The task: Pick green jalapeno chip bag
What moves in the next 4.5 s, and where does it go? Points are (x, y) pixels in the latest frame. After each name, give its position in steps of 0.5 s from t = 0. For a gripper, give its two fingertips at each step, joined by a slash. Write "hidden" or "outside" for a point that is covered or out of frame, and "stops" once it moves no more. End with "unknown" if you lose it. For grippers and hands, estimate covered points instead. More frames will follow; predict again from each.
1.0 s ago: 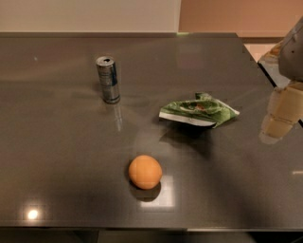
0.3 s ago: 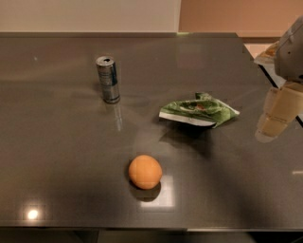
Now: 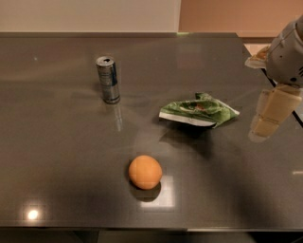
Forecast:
green jalapeno chip bag: (199, 111) (199, 111) (199, 111) (199, 111) (199, 111) (198, 111) (197, 110) (197, 110) (199, 112) (203, 106)
robot gripper: (255, 138)/(247, 64) (244, 137)/(234, 68) (235, 136)/(224, 70) (228, 137)/(216, 74) (221, 139)/(208, 77) (215, 139)/(202, 82) (210, 137)/(198, 89) (203, 125)/(198, 98) (203, 119)/(200, 104) (207, 109)/(204, 96)

